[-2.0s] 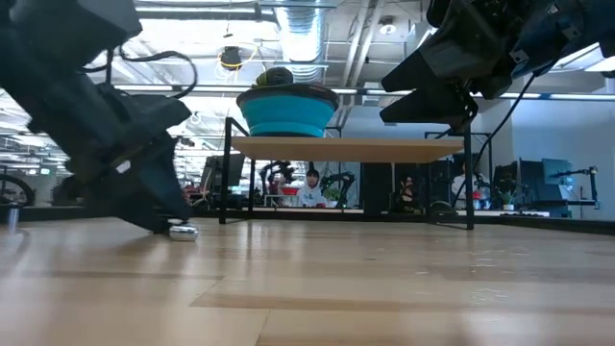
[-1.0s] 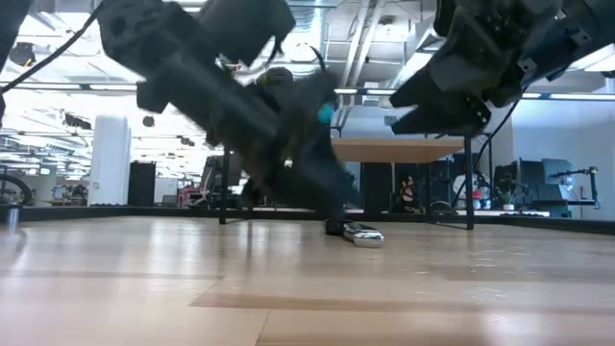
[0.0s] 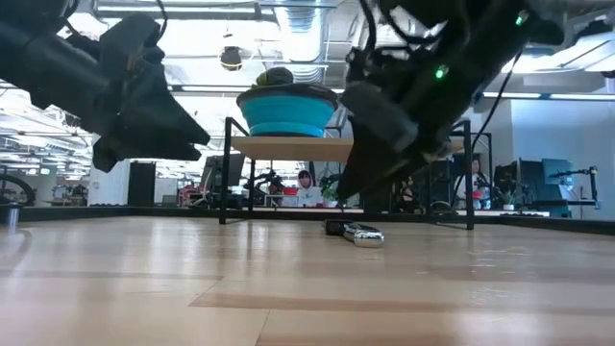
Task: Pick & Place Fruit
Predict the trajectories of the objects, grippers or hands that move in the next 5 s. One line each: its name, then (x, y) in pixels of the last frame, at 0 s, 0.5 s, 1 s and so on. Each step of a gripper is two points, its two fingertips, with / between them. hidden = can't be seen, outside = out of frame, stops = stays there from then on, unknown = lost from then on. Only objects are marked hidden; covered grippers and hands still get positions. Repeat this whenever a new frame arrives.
black and chrome ratchet wrench: (354, 233) (376, 232) (398, 232) (417, 113) (405, 98) (395, 111) (396, 133) (400, 138) stops
robot's left gripper: (202, 155)/(210, 140) (205, 153)/(213, 139) (206, 152)/(214, 138) (207, 151)/(215, 136) (208, 148)/(216, 133) (209, 146)/(217, 131) (209, 146)/(217, 131) (209, 146)/(217, 131) (209, 146)/(217, 131) (209, 145)/(217, 130) (228, 121)/(234, 105)
robot's right gripper: (339, 194)/(361, 192) (353, 237)/(373, 231) (417, 249)/(422, 244) (427, 121)/(432, 127) (419, 80)/(427, 86) (396, 105)/(404, 109) (390, 140)/(399, 141) (388, 140)/(402, 142) (391, 99)/(410, 102) outside outside

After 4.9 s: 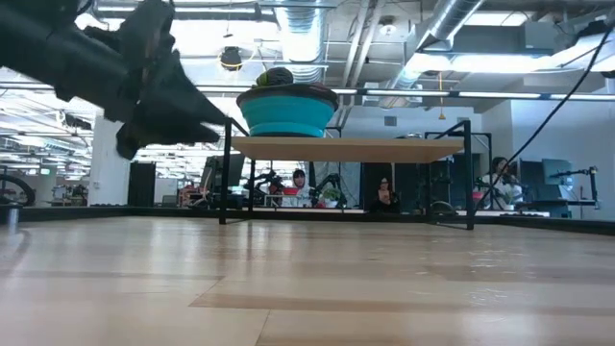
robot's left gripper: (219, 138)/(226, 124) (229, 31)/(227, 14) (187, 66)/(180, 54) (174, 82)/(171, 78) (153, 71)/(147, 64) (152, 72)/(143, 64) (155, 88)/(146, 82) (156, 100)/(147, 96) (156, 101)/(147, 97) (156, 101)/(147, 97) (163, 80)/(154, 71)
robot's right gripper: outside outside/(427, 11) outside/(470, 17) (503, 11)/(486, 29) (507, 28)/(490, 45) (494, 66)/(480, 77) (494, 71)/(480, 82) (498, 75)/(484, 88) (497, 81)/(483, 92) stops

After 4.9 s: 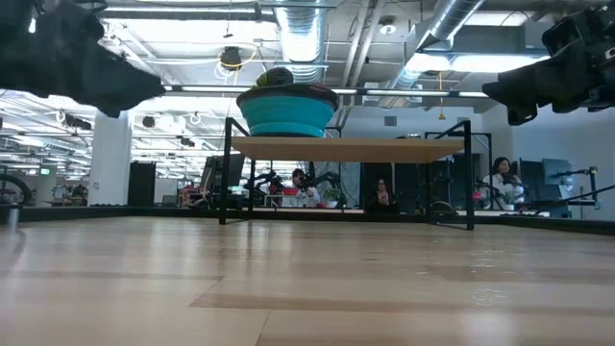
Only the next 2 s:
robot's left gripper: (165, 92)/(160, 85) (154, 77)/(140, 67) (153, 74)/(139, 64) (154, 70)/(140, 60) (154, 68)/(140, 58)

